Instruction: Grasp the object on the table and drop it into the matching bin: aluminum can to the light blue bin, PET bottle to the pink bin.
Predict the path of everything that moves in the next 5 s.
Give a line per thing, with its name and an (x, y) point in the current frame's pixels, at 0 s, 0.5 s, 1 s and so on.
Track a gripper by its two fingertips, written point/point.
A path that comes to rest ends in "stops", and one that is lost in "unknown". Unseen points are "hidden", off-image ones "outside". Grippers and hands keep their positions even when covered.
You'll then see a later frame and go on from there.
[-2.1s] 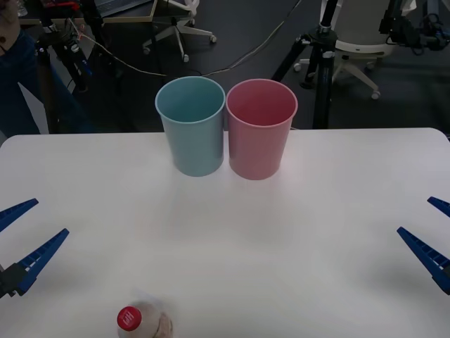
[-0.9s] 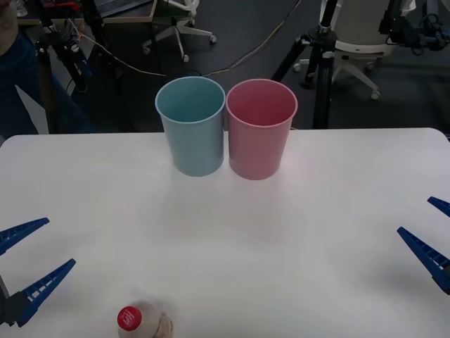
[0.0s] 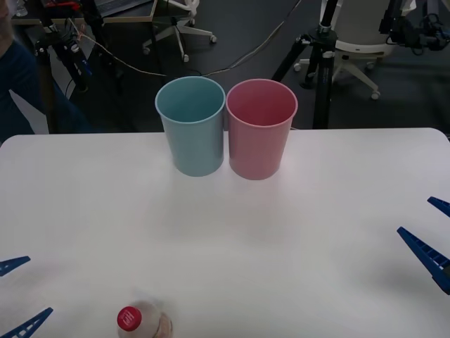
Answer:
PET bottle with red cap: (146, 329) (146, 329) (146, 329) (146, 329) (146, 329) (146, 329) (146, 329) (146, 329) (147, 326) (129, 309) (115, 286)
robot's left gripper: (48, 306)/(27, 259) (58, 335)/(40, 282) outside/(60, 288) outside/(88, 288) outside/(112, 293) outside/(132, 291) outside/(156, 288) outside/(166, 301) (167, 324)/(164, 310) (152, 315)/(150, 301) (125, 289)/(122, 276)

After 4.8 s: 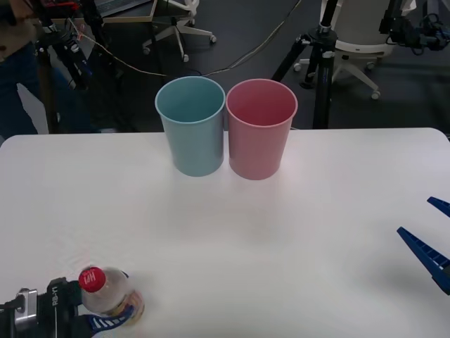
PET bottle with red cap: (113, 296) (116, 272) (120, 247) (132, 212) (159, 147) (203, 99) (234, 62) (254, 41) (267, 36) (272, 41) (270, 72)
robot's left gripper: (134, 299)/(131, 286) (123, 276)/(120, 264) (135, 251)/(131, 239) (153, 217)/(149, 205) (181, 156)/(175, 146) (229, 106)/(222, 97) (256, 66)/(248, 59) (272, 42)/(264, 35) (282, 39)/(274, 34) (290, 45)/(282, 40) (300, 47)/(269, 33)

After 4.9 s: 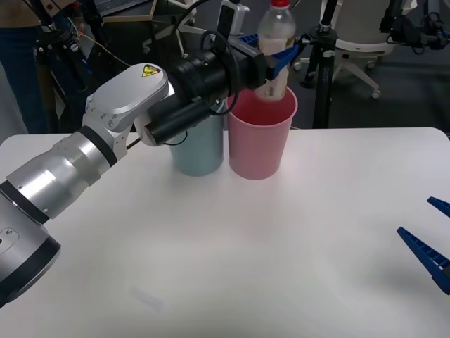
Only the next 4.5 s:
PET bottle with red cap: (275, 50) (257, 130) (258, 135) stops
robot's left gripper: (295, 46)/(273, 35) (304, 47)/(266, 29) (307, 45)/(268, 28) (305, 55)/(268, 34) (292, 62)/(258, 39) (258, 88)/(229, 60) (206, 108)/(179, 76) (154, 145)/(130, 109) (121, 179)/(97, 145) (99, 219)/(70, 185)

